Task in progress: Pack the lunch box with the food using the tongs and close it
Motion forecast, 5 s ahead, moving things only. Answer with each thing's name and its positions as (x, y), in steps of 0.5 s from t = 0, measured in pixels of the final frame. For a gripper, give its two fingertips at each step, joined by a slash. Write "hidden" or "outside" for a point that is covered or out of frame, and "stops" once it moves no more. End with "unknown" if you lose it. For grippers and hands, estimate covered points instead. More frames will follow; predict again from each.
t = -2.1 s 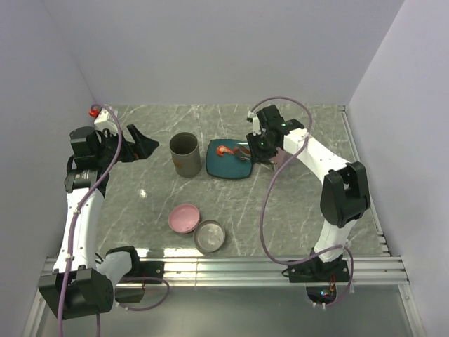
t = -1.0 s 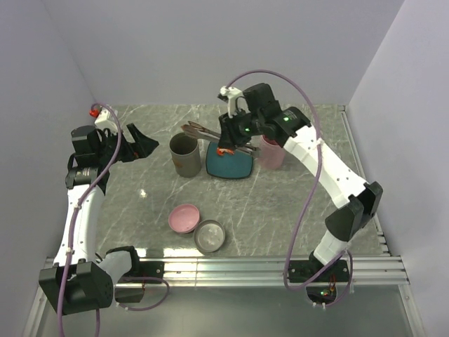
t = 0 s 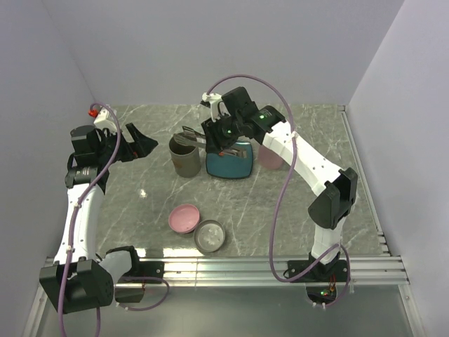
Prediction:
metal tongs: (209, 144) (249, 136) (255, 152) (253, 155) (251, 155) (251, 154) (251, 146) (240, 140) (223, 146) (219, 146) (222, 143)
orange shrimp: (224, 150) (224, 150) (224, 150) (224, 150) (224, 149) (226, 145) (222, 135) (206, 129) (188, 138) (185, 146) hidden
robot's right gripper: (206, 151)/(215, 145) (247, 144)/(256, 138) (255, 158)/(263, 152) (252, 163)/(260, 158) (250, 162)/(257, 157) (250, 161)/(255, 158) (253, 153)/(257, 150) (237, 146)/(241, 143) (216, 153)/(220, 149) (215, 154)/(221, 148) (219, 148)/(224, 143)

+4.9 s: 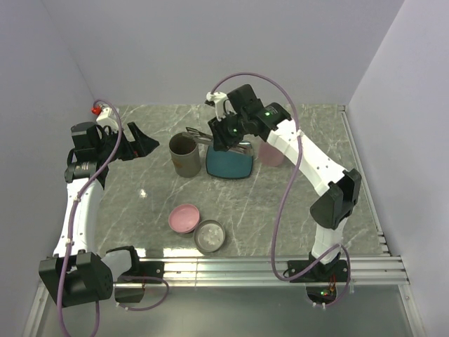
metal tongs: (217, 142) (250, 151) (250, 166) (235, 169) (234, 172) stops
robot's left gripper: (140, 146)/(158, 142) (139, 146)/(158, 142) (139, 147)/(157, 143) (139, 147)/(157, 143) (139, 147)/(157, 143) (139, 147)/(157, 143) (139, 147)/(158, 144) (141, 162)/(159, 175) (166, 208)/(165, 231) (178, 214)/(172, 230) (177, 228)/(175, 233)
robot's right gripper: (215, 148)/(221, 143) (246, 156)/(253, 154) (245, 170)/(251, 169) (232, 173)/(239, 172) (230, 176)/(238, 174) (224, 174)/(239, 171) (221, 170)/(240, 167) (220, 142)/(241, 136) (260, 130)/(278, 125) (262, 138)/(278, 133) (262, 138)/(278, 133)

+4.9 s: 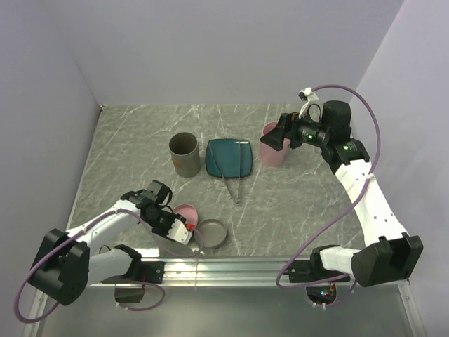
pink lid: (183, 218) (187, 201) (197, 169) (201, 145) (194, 134) (192, 131) (190, 130) (199, 124) (244, 116) (279, 120) (280, 125)
robot's left gripper: (178, 227)/(173, 235) (182, 218)/(182, 218) (209, 178)/(209, 179) (200, 148)/(200, 149) (193, 138)/(193, 138) (191, 136)/(191, 136) (191, 135)/(191, 135) (192, 133)/(191, 136) (188, 127)/(197, 133) (170, 130)/(190, 137) (168, 139)/(188, 146)
robot's right gripper: (262, 138)/(278, 133) (262, 134)/(278, 128) (262, 135)/(276, 124) (245, 143)/(247, 132) (213, 127)/(215, 119) (196, 134)/(197, 122) (193, 127)/(194, 123) (199, 123)/(199, 123) (244, 106)/(244, 106) (281, 113)/(281, 113) (280, 121)/(280, 121)

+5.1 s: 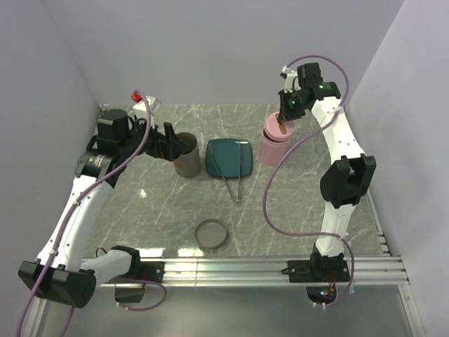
pink lid: (280, 126) (276, 128) (276, 128) (277, 132) (277, 132) (276, 132) (276, 131) (276, 132) (275, 134) (274, 139) (272, 157)
pink cylindrical container: (274, 145) (274, 145) (274, 145) (274, 145) (274, 145) (274, 145) (274, 145) (274, 145) (274, 146) (272, 151) (270, 169)
robot's right gripper: (279, 121)/(279, 121) (275, 123)/(275, 123) (276, 123)/(276, 123) (277, 127)/(277, 127) (276, 127)/(276, 127) (276, 127)/(276, 127) (274, 126)/(274, 126) (275, 127)/(275, 127) (273, 129)/(273, 129) (273, 134)/(273, 134) (272, 151)/(272, 151)

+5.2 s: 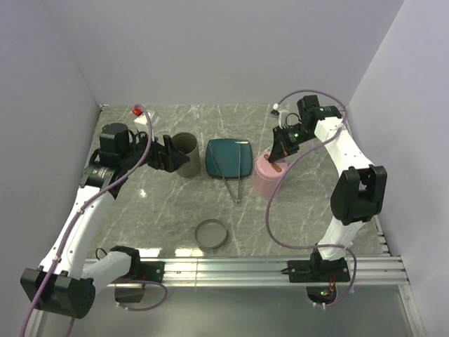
pink lid: (271, 166) (264, 180) (260, 186) stops
pink cylindrical container: (269, 178) (262, 191) (259, 197) stops
grey lid: (211, 234) (211, 234) (211, 234) (211, 234) (211, 234) (211, 234) (211, 234) (211, 234) (211, 224) (206, 188) (206, 159)
robot's left gripper: (171, 151)/(189, 157) (172, 160)/(188, 173) (175, 175)/(187, 194) (178, 185)/(187, 207) (180, 185)/(190, 205) (168, 146)/(177, 152) (147, 146)/(153, 135) (147, 151)/(155, 142) (147, 153)/(156, 145) (146, 153)/(157, 151) (159, 160)/(173, 185)
robot's right gripper: (270, 162)/(270, 162) (261, 177)/(261, 177) (257, 184)/(257, 184) (255, 186)/(261, 182) (262, 173)/(272, 166) (241, 198)/(243, 180) (212, 246)/(207, 231) (213, 251)/(209, 239) (215, 247)/(215, 247) (201, 203)/(201, 203) (208, 144)/(208, 144)

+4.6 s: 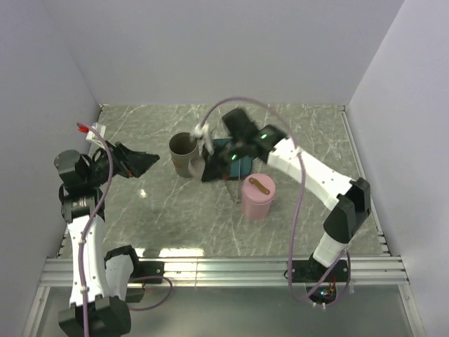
grey lid: (203, 168) (207, 155) (209, 151) (209, 154) (208, 157) (209, 160) (206, 162) (199, 151) (188, 146) (183, 143) (182, 143)
robot's left gripper: (145, 153)/(158, 155) (164, 159)/(176, 185) (188, 149)/(197, 171) (198, 150)/(204, 165) (201, 154)/(206, 164) (204, 160)/(204, 160) (202, 163)/(202, 164) (194, 148)/(194, 148) (187, 142)/(187, 142) (184, 140)/(184, 140) (182, 138)/(182, 138)
robot's right gripper: (202, 182)/(202, 182) (208, 145)/(208, 145) (210, 145)/(210, 145) (212, 145)/(212, 145) (208, 151)/(208, 151) (208, 149)/(208, 149) (215, 135)/(214, 147) (246, 109)/(252, 117) (255, 116)/(269, 116) (258, 118)/(273, 116) (258, 119)/(273, 117)

